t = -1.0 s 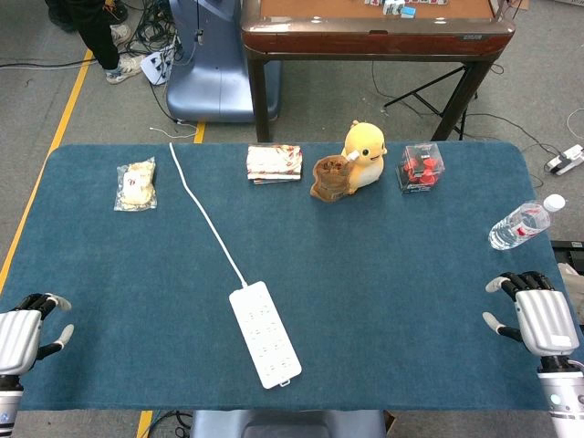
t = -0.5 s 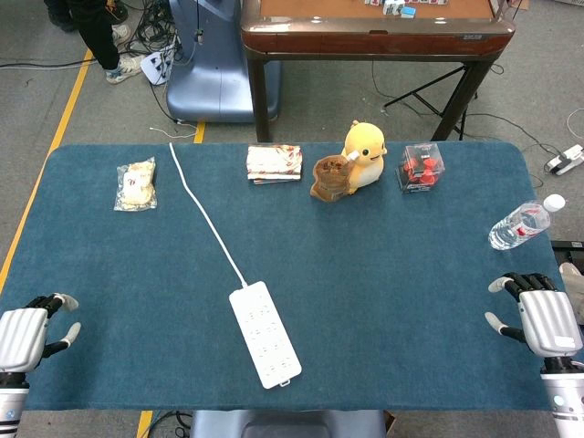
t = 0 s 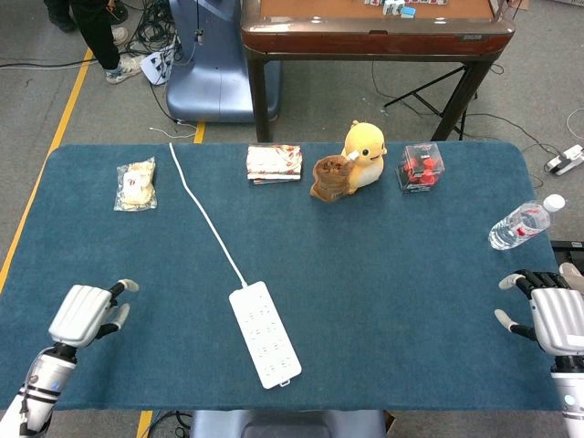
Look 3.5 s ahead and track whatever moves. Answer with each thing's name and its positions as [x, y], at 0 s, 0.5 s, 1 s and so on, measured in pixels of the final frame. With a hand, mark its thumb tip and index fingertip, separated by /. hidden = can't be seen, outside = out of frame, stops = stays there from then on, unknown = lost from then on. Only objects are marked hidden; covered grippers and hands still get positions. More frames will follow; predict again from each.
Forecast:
left hand: [127, 306]/[137, 288] [194, 304]/[208, 291] [219, 305]/[235, 293] [225, 308]/[241, 297] [233, 313]/[247, 301] [236, 312]/[251, 301] [217, 308]/[233, 294] [170, 296]/[184, 274]
right hand: [496, 311]/[500, 286] [508, 309]/[514, 284] [508, 305]/[514, 280] [504, 305]/[509, 279] [502, 306]/[506, 280] [499, 308]/[504, 282] [497, 308]/[502, 283] [495, 310]/[499, 284]

